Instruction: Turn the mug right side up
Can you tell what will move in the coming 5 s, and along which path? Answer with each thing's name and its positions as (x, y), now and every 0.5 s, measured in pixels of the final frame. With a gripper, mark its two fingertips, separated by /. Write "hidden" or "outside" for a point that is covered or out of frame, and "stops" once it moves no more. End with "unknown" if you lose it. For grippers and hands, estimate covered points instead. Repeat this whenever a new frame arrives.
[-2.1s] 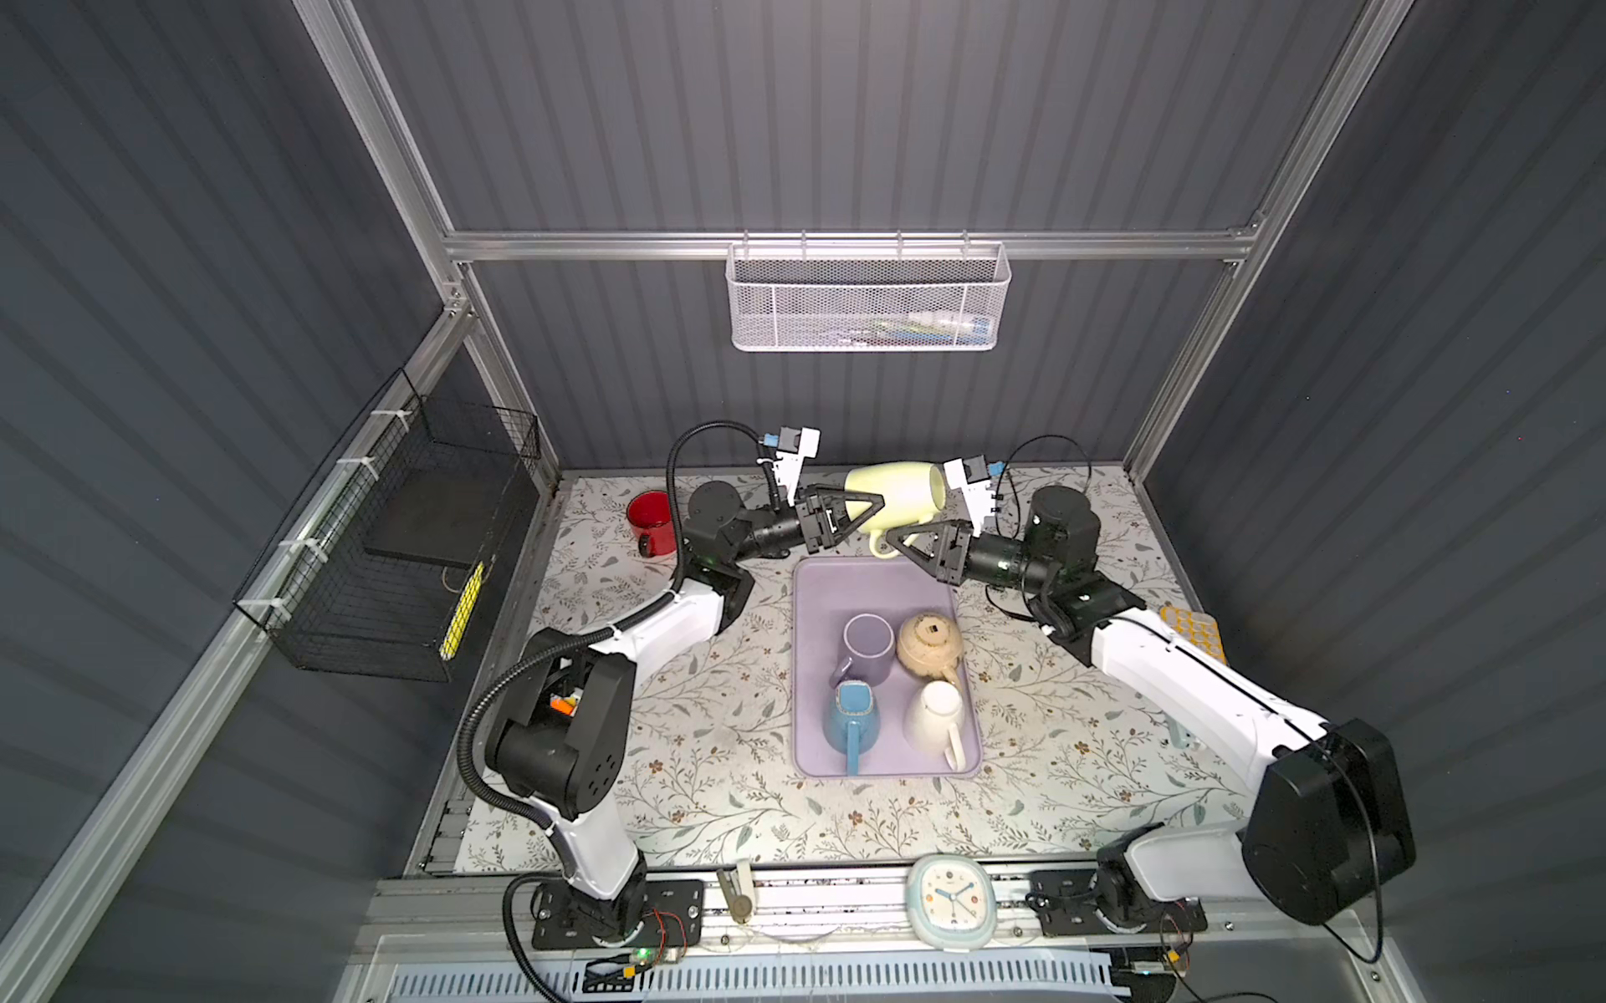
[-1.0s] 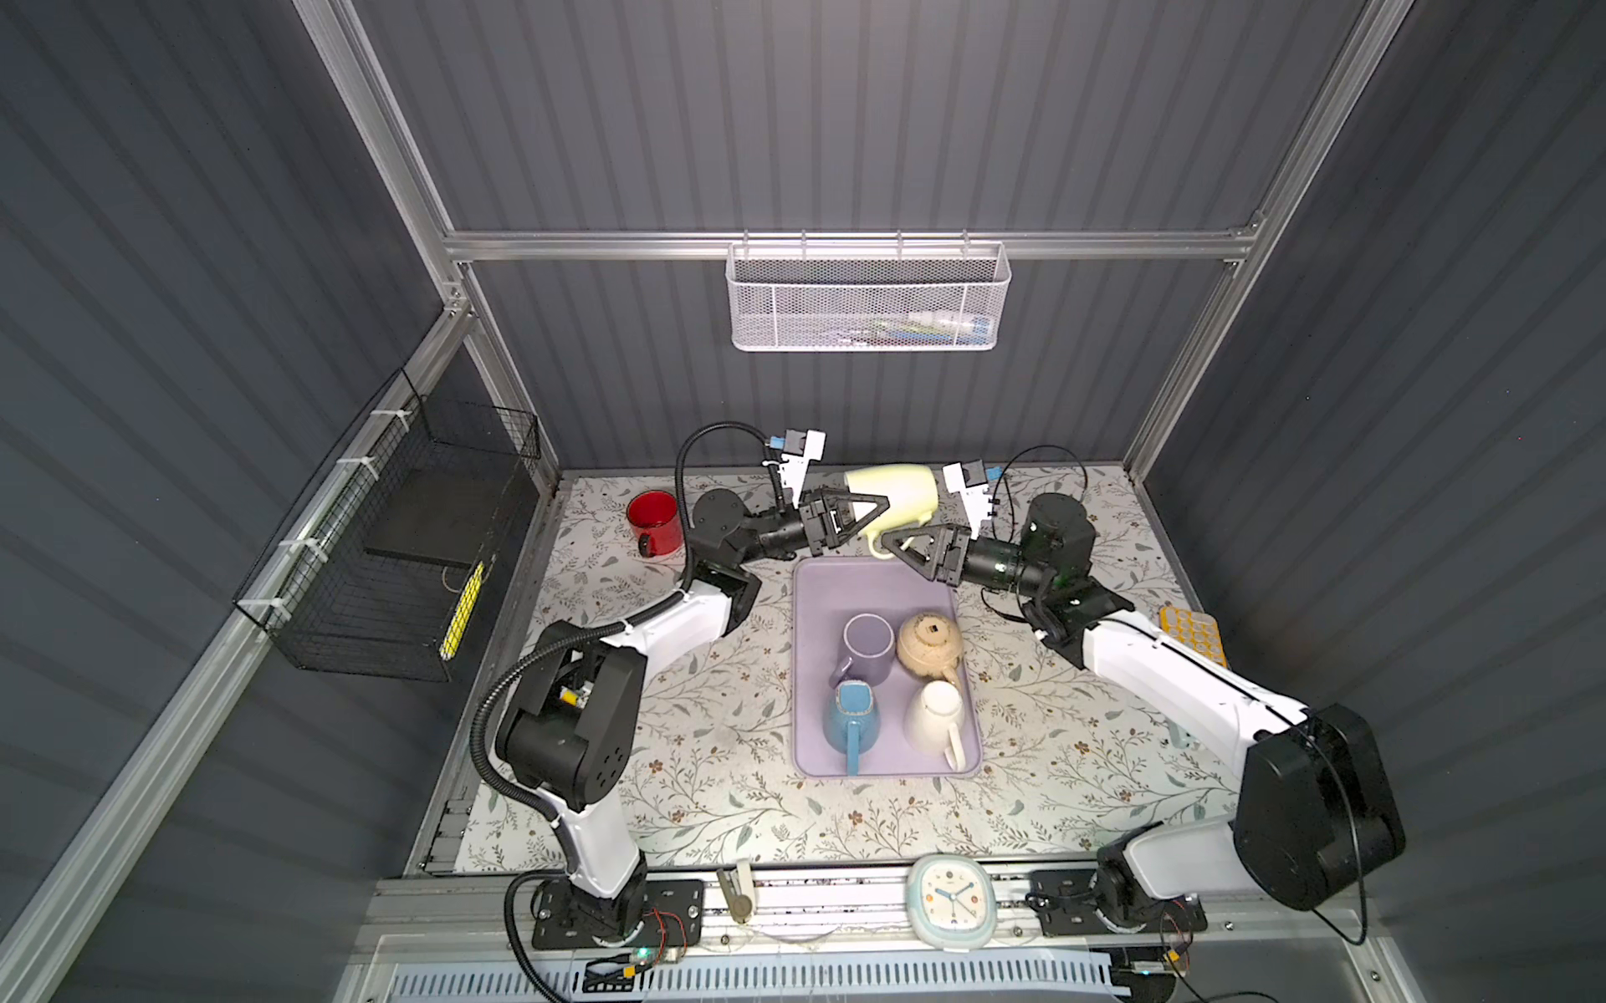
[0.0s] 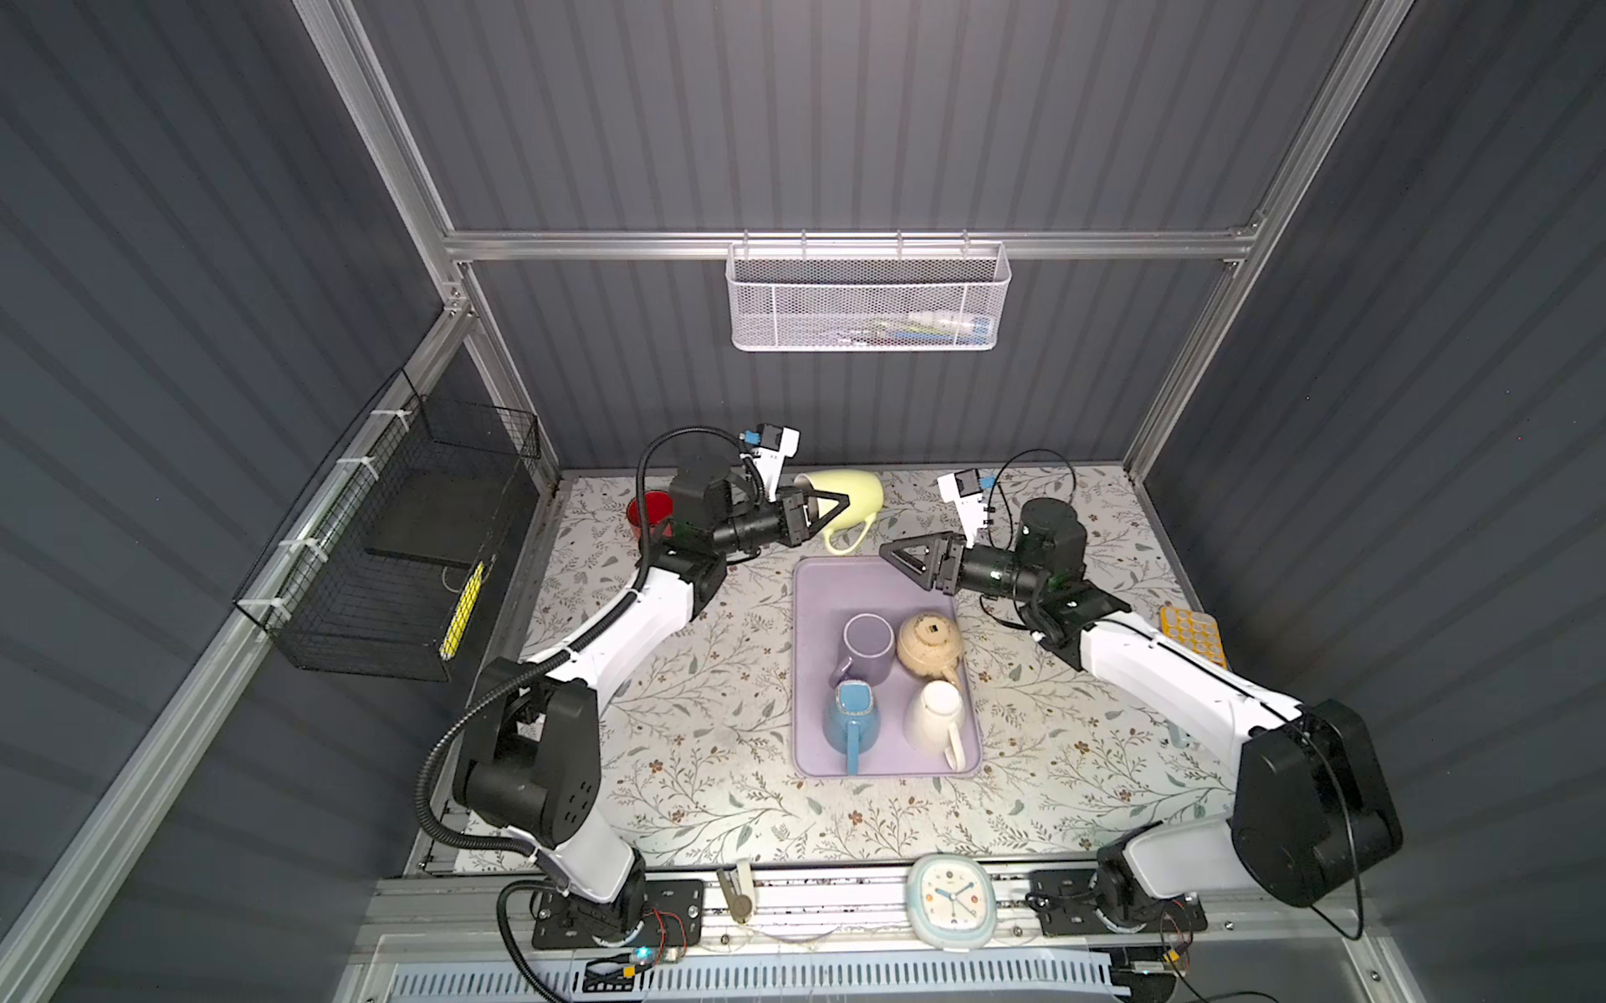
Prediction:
pale yellow-green mug: (843, 499) (793, 479) (748, 491) (738, 486) (728, 491) (726, 494) (715, 500) (713, 508) stops
robot's left gripper: (850, 499)/(852, 500) (807, 479)/(811, 480) (773, 498)/(777, 499) (756, 490)/(760, 490) (749, 502)/(753, 503) (747, 499)/(750, 501) (736, 508)/(739, 509) (735, 516)/(739, 517) stops
robot's right gripper: (882, 551)/(892, 547) (883, 552)/(894, 548) (885, 559)/(896, 556) (890, 573)/(903, 571) stops

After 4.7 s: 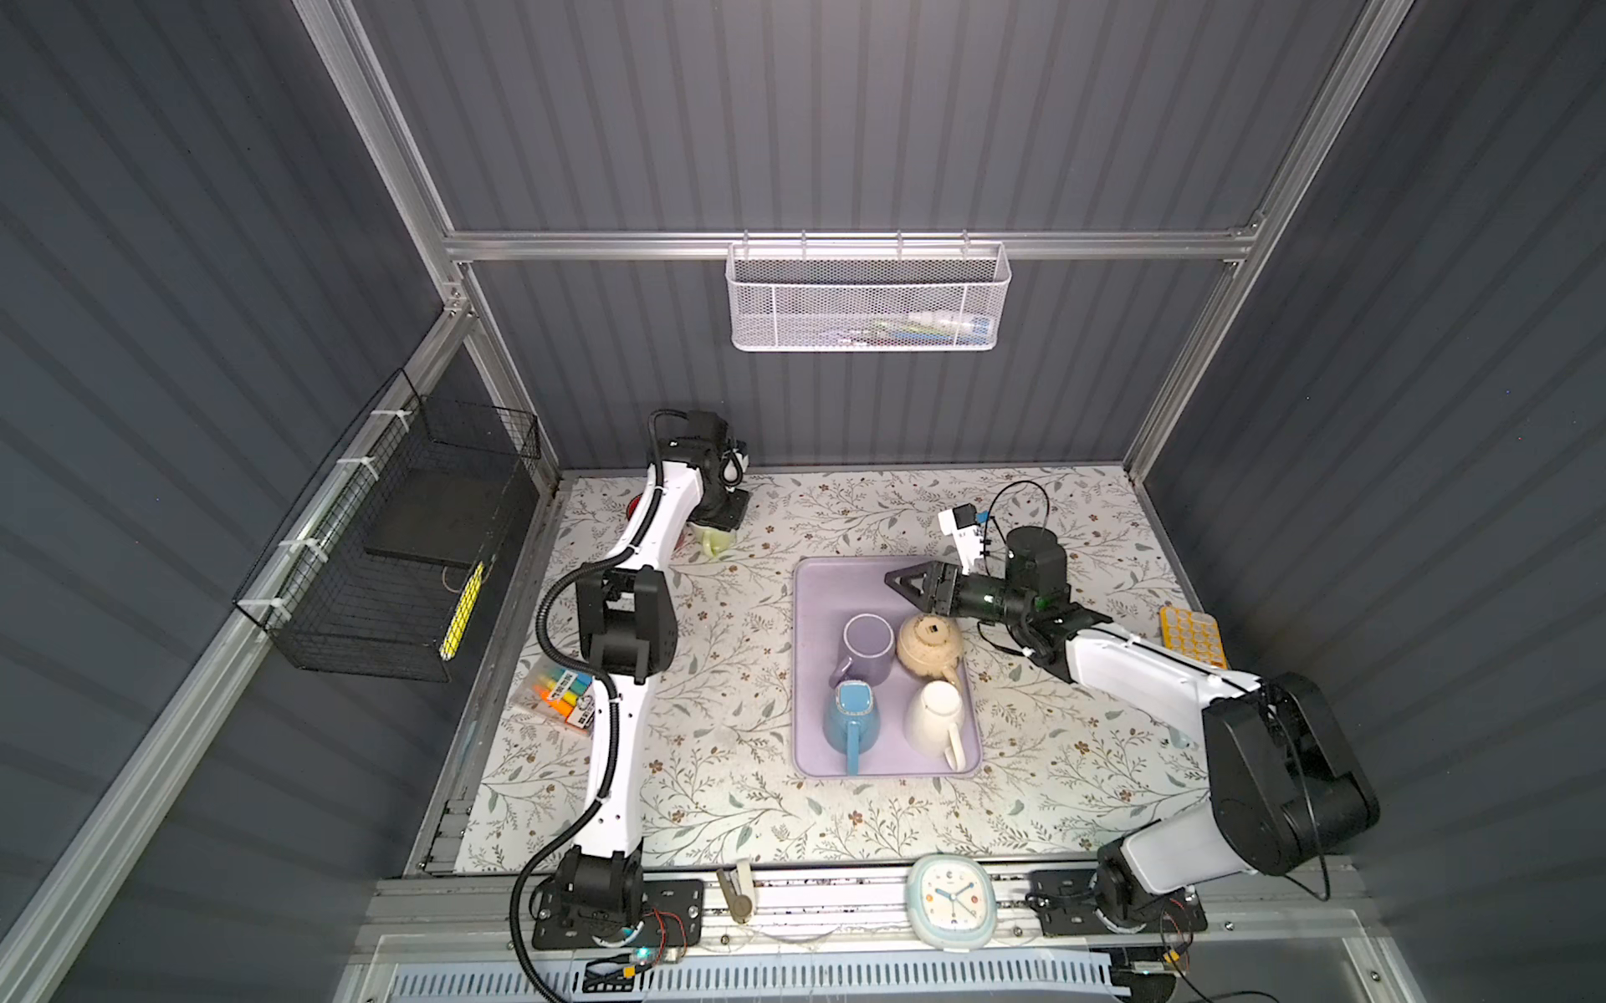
round beige mug: (928, 644) (928, 644) (928, 644) (928, 644) (928, 644) (928, 644) (928, 644) (924, 636) (915, 614) (910, 591) (908, 574)
robot's left gripper: (727, 522)/(737, 525) (725, 518)/(739, 521) (722, 509)/(745, 514) (712, 474)/(747, 482) (733, 494)/(770, 507) (735, 521)/(773, 536) (753, 530)/(788, 545) (764, 564)/(797, 576) (769, 565)/(803, 576) (788, 569)/(822, 583) (814, 587)/(845, 603)
robot's right gripper: (887, 579)/(901, 580) (887, 579)/(901, 580) (887, 580)/(901, 581) (894, 589)/(913, 590) (925, 613)/(951, 609) (953, 659)/(978, 657) (957, 686)/(978, 687) (936, 674)/(952, 674) (902, 637)/(913, 639) (890, 603)/(903, 607) (880, 591)/(894, 595)

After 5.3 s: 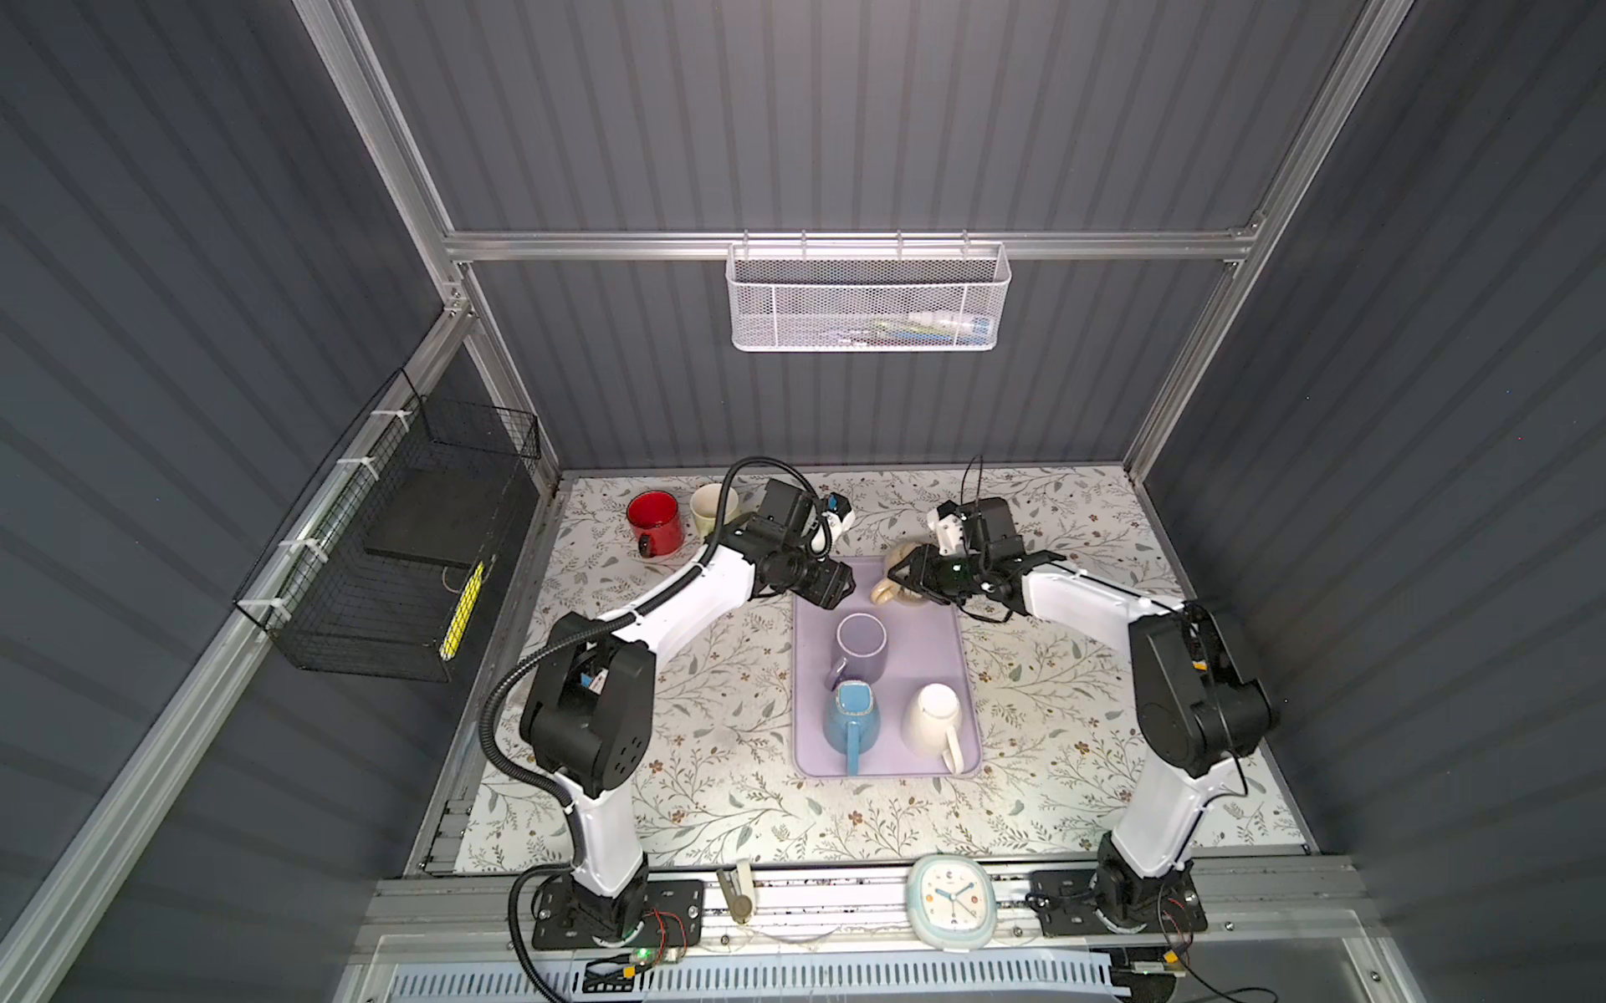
round beige mug: (908, 567) (911, 572) (915, 570) (916, 569) (916, 569) (916, 569) (916, 569) (917, 569) (918, 567) (916, 559) (910, 521)
robot's left gripper: (828, 572)/(858, 589) (863, 561)/(889, 583) (876, 562)/(899, 586) (873, 567)/(895, 591) (871, 577)/(887, 595) (871, 573)/(888, 593) (872, 581)/(888, 601) (876, 582)/(886, 593) (888, 591)/(893, 597) (889, 592)/(895, 596) (894, 554)/(900, 558)
robot's right gripper: (889, 574)/(903, 580) (929, 569)/(945, 575) (958, 585)/(975, 592) (981, 581)/(999, 589) (995, 590)/(1014, 598) (1001, 596)/(1020, 605) stops

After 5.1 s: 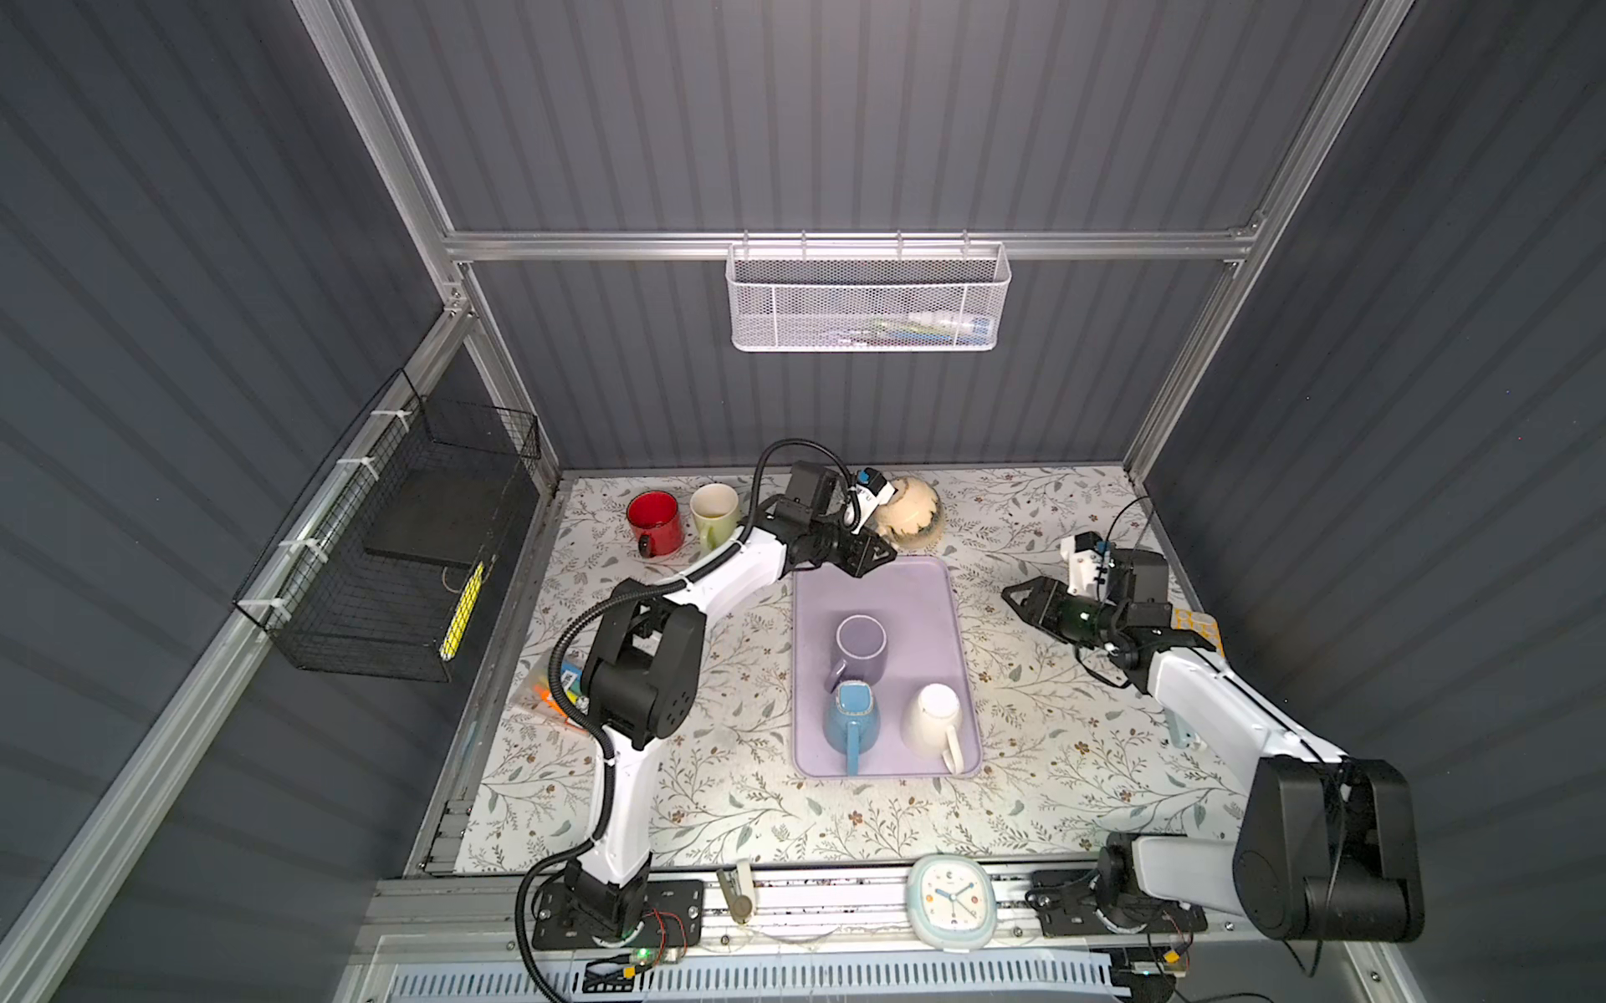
round beige mug: (908, 512) (915, 503) (921, 495) (934, 494) (940, 491) (944, 491) (946, 498) (945, 513) (941, 544) (949, 556) (974, 555)
robot's left gripper: (895, 552)/(901, 555) (911, 539)/(916, 542) (916, 545)/(920, 546) (928, 541)/(933, 543) (936, 543)/(940, 544) (944, 540)/(948, 541) (945, 549)/(948, 549) (940, 552)/(949, 552) (891, 529)/(913, 530) (847, 528)/(877, 531) (807, 529)/(840, 539)
robot's right gripper: (1005, 593)/(1022, 602) (995, 582)/(1008, 588) (985, 560)/(992, 557) (959, 546)/(962, 540) (956, 526)/(956, 517) (947, 518)/(946, 510) (943, 515)/(943, 511) (938, 513)/(938, 513) (925, 547)/(926, 547) (929, 545)/(931, 546) (951, 552)/(953, 553)

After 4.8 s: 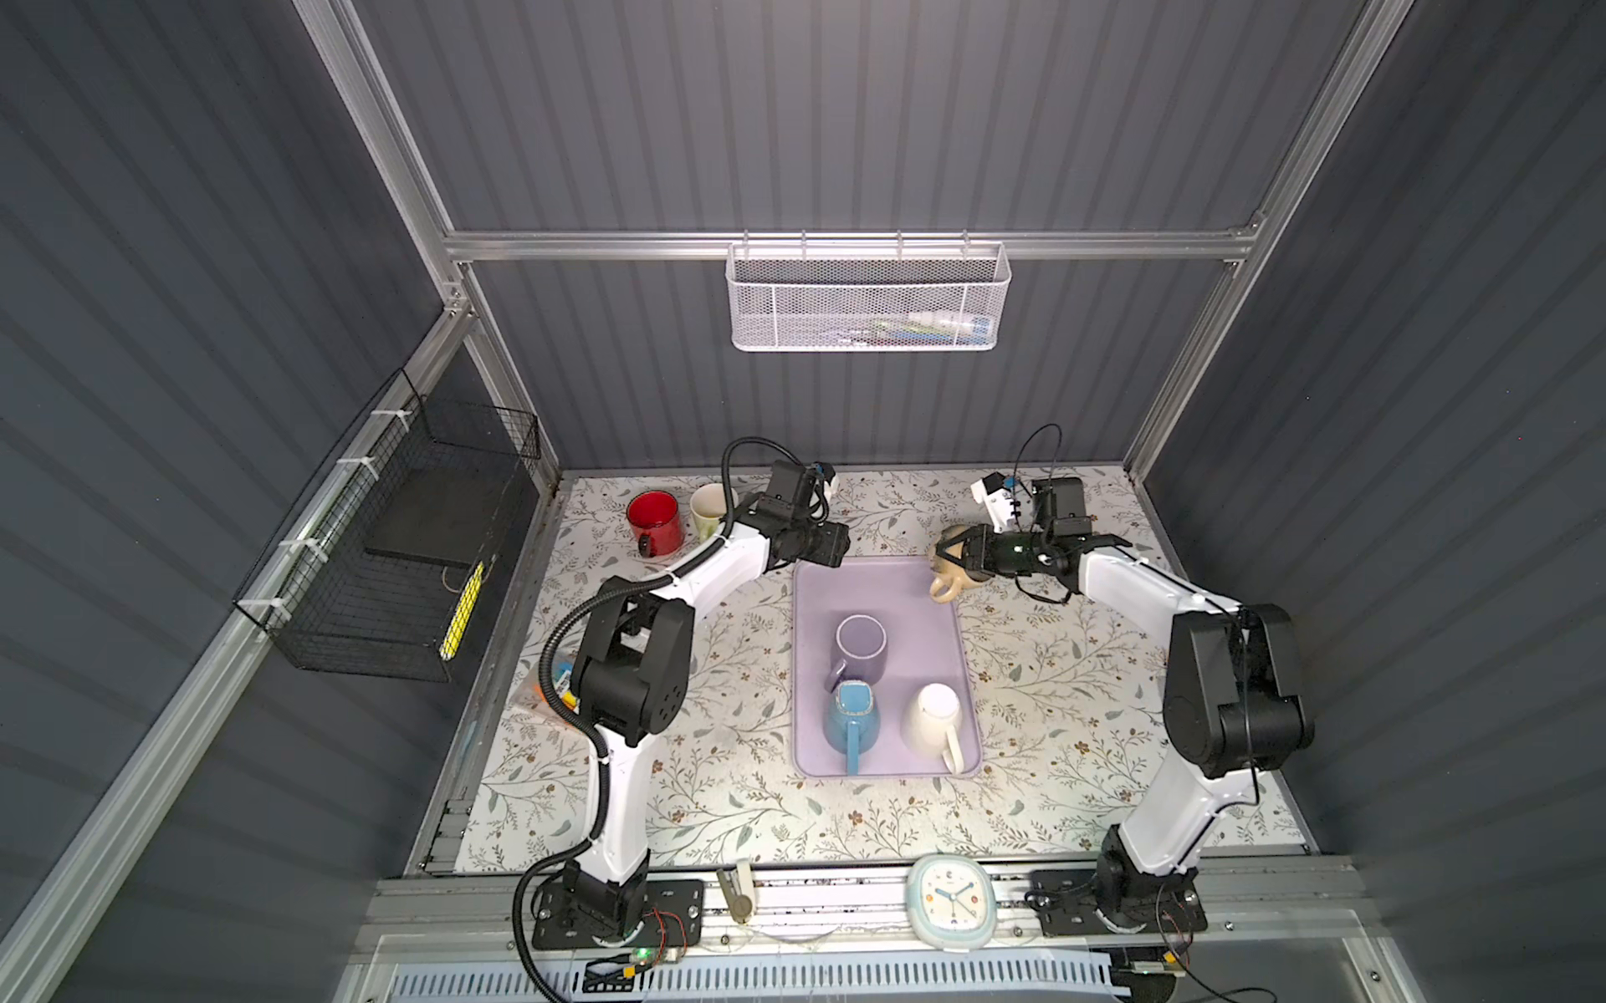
round beige mug: (961, 554) (994, 557) (1008, 535) (1010, 528) (1005, 529) (1001, 529) stops
robot's left gripper: (820, 536)/(852, 545) (776, 538)/(810, 552) (750, 576)/(786, 594) (767, 579)/(801, 599) stops
robot's right gripper: (939, 550)/(941, 551) (966, 549)/(968, 550) (985, 522)/(987, 522) (977, 526)/(980, 526) (974, 523)/(976, 523) stops

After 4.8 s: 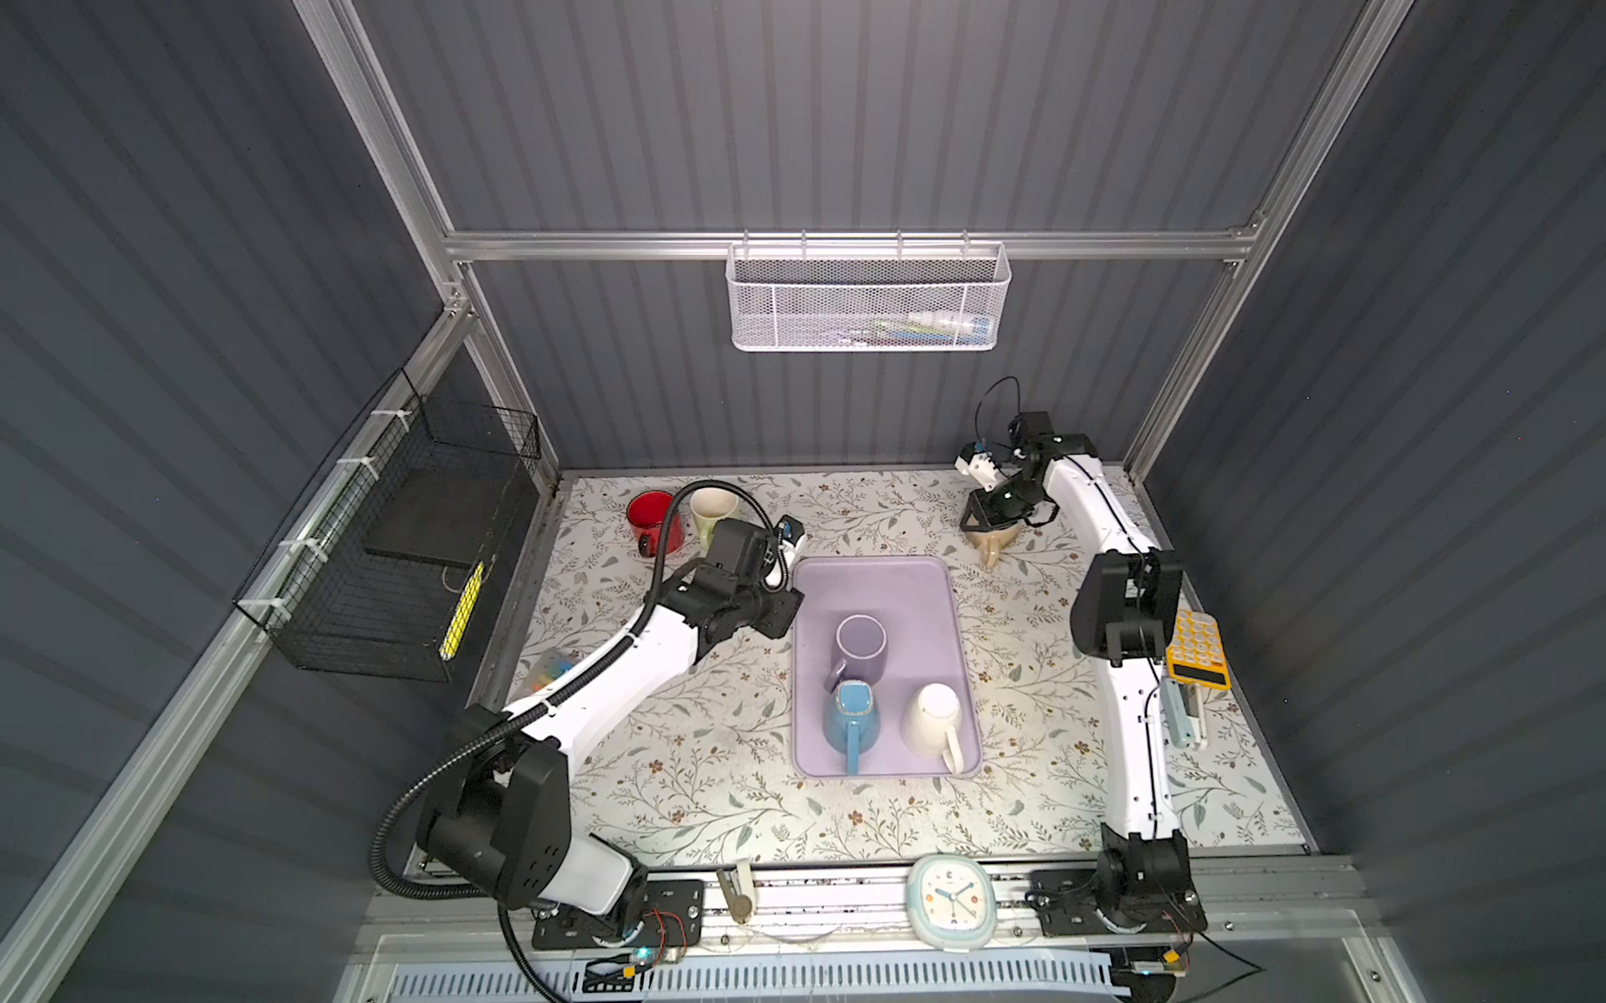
purple mug: (858, 647) (858, 647) (858, 647) (858, 647) (858, 647) (858, 647) (860, 646) (871, 633) (882, 616) stops
robot's left gripper: (771, 584)/(803, 604) (771, 584)/(803, 604) (771, 583)/(804, 603) (776, 575)/(811, 596) (784, 614)/(817, 639) (798, 639)/(829, 666) (820, 650)/(849, 676) (845, 653)/(861, 666) (872, 620)/(889, 631) (860, 581)/(892, 600) (718, 548)/(758, 553)
robot's right gripper: (960, 527)/(968, 525) (966, 516)/(978, 512) (978, 500)/(993, 496) (991, 526)/(1011, 523) (984, 544)/(1006, 542) (980, 543)/(1002, 540) (978, 546)/(1000, 543) (976, 547)/(999, 544) (975, 549)/(999, 547) (945, 576)/(973, 578) (872, 598)/(910, 610)

